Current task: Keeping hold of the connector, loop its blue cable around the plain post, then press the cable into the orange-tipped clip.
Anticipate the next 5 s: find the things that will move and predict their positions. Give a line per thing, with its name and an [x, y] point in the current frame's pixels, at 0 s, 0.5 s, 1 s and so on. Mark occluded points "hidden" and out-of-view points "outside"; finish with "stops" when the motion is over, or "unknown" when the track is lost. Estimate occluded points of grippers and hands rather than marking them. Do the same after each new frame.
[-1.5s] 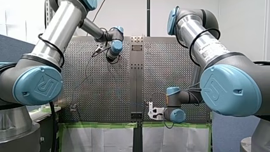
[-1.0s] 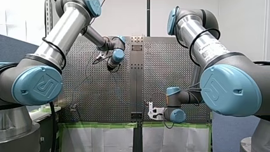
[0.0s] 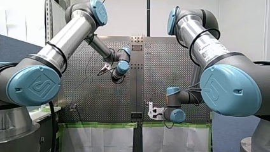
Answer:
robot's left gripper: [116, 79] [117, 80] [117, 88] [118, 91] [118, 97] [120, 102] [122, 106] [124, 107] [127, 107] [130, 105] [132, 108]

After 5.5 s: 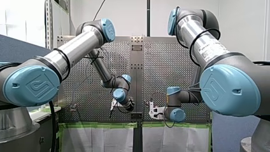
robot's left gripper: [132, 108] [134, 103] [132, 105] [134, 104] [134, 105] [133, 105] [133, 106] [134, 107] [137, 106] [138, 106] [139, 108]
robot's right gripper: [158, 110] [159, 112] [159, 115] [158, 115] [158, 115] [158, 115] [159, 115] [160, 113] [161, 110] [164, 109] [165, 112]

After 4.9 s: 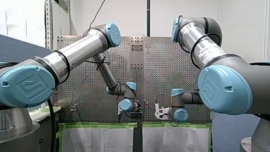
robot's left gripper: [139, 108] [137, 107] [134, 109] [135, 106] [134, 106] [136, 107] [137, 103] [137, 102] [136, 102] [135, 103] [136, 105]
robot's right gripper: [165, 111] [166, 113] [166, 114] [166, 114] [165, 109] [166, 111] [167, 110] [165, 107] [165, 104] [167, 104] [167, 105]

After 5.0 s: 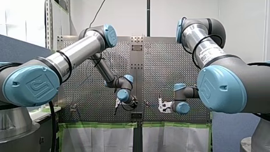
robot's left gripper: [136, 105] [139, 106] [140, 101] [140, 107] [142, 106] [143, 106] [143, 105] [145, 103] [144, 105] [144, 105] [140, 107]

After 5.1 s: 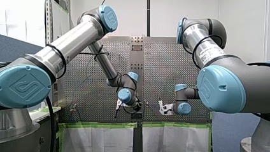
robot's left gripper: [139, 107] [138, 108] [139, 108] [138, 108] [136, 108] [135, 108] [134, 108] [134, 109] [134, 109] [132, 108] [131, 108]
robot's right gripper: [168, 108] [167, 110] [166, 113] [162, 115] [164, 118] [165, 117] [164, 112] [166, 107] [165, 107] [169, 107] [165, 108]

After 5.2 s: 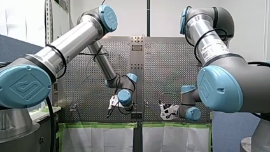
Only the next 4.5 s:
robot's left gripper: [130, 108] [130, 105] [135, 88] [135, 84] [133, 87] [136, 88] [132, 96] [133, 94] [136, 96] [133, 98]

